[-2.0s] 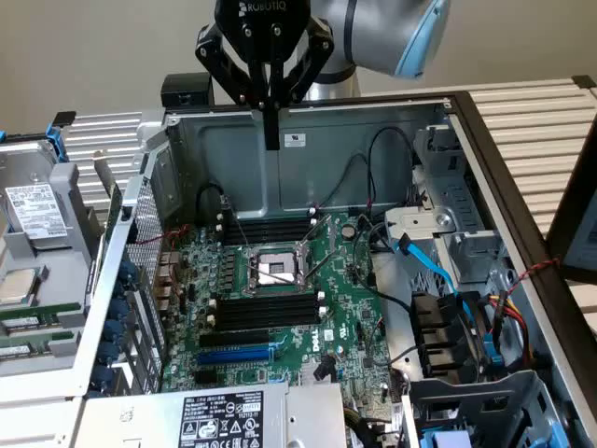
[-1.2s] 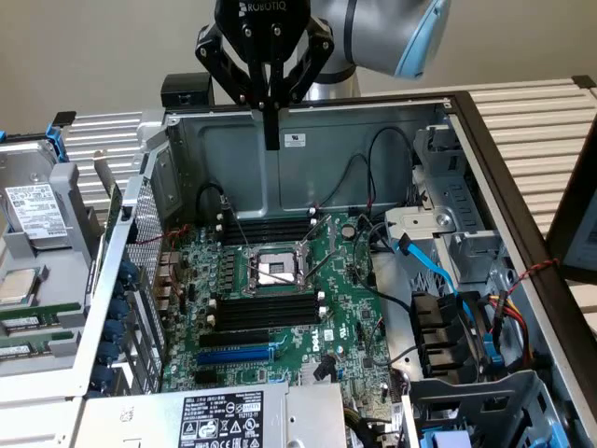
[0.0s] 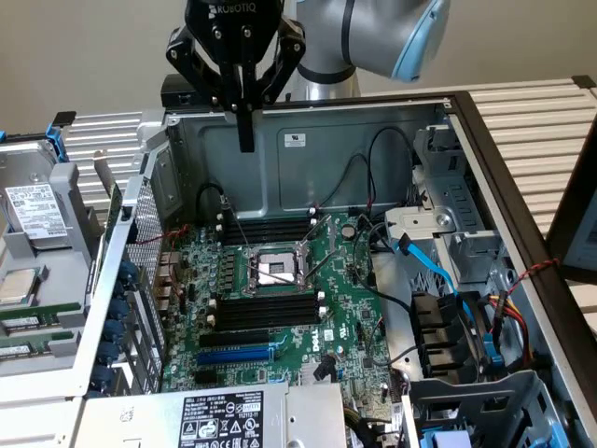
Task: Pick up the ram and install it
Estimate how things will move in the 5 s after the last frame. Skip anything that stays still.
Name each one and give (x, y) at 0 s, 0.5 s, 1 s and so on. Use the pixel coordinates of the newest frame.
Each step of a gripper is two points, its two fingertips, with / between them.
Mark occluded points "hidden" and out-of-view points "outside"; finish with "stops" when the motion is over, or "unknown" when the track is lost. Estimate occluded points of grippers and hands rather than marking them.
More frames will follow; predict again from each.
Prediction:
black two-finger Robotiq gripper: (243, 151)/(251, 151) (222, 149)/(230, 149) (201, 147)/(209, 147) (178, 144)/(185, 144) (154, 143)/(162, 142) (131, 144)/(139, 143) (108, 147)/(116, 146) (86, 149)/(93, 148) (67, 156)/(75, 155) (50, 163)/(58, 162) (38, 169)/(45, 168)

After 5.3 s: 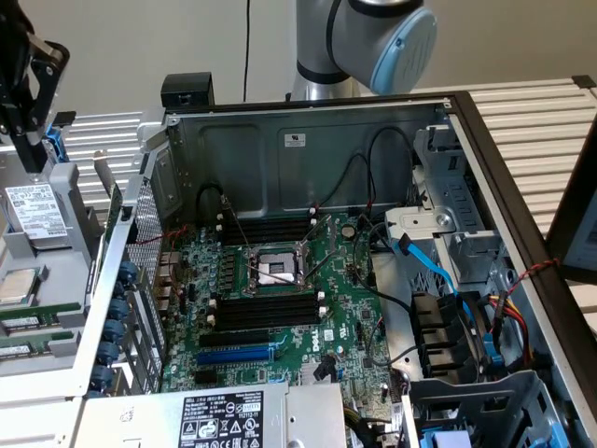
black two-finger Robotiq gripper: (31, 172)/(38, 171) (21, 173)/(29, 173) (13, 174)/(21, 173) (6, 174)/(14, 173) (2, 174)/(9, 173) outside outside outside outside outside outside

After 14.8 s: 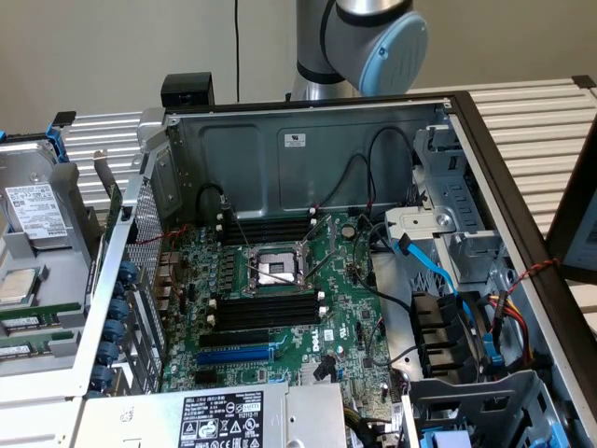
black two-finger Robotiq gripper: outside outside outside outside outside outside outside outside (0, 273)/(8, 245) (1, 278)/(10, 249) (4, 287)/(13, 258)

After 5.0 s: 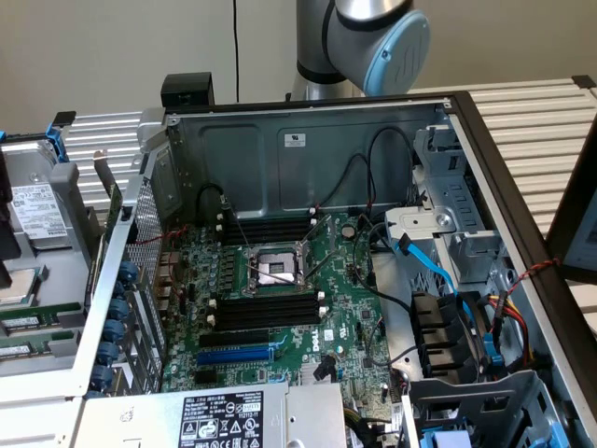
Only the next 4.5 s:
black two-finger Robotiq gripper: (4, 287)/(13, 258) (6, 294)/(16, 265) (9, 302)/(19, 272) (12, 309)/(23, 279) (15, 316)/(25, 286) (17, 323)/(28, 292) (20, 330)/(31, 299) (23, 336)/(33, 306) (27, 342)/(35, 312) (29, 347)/(36, 316)

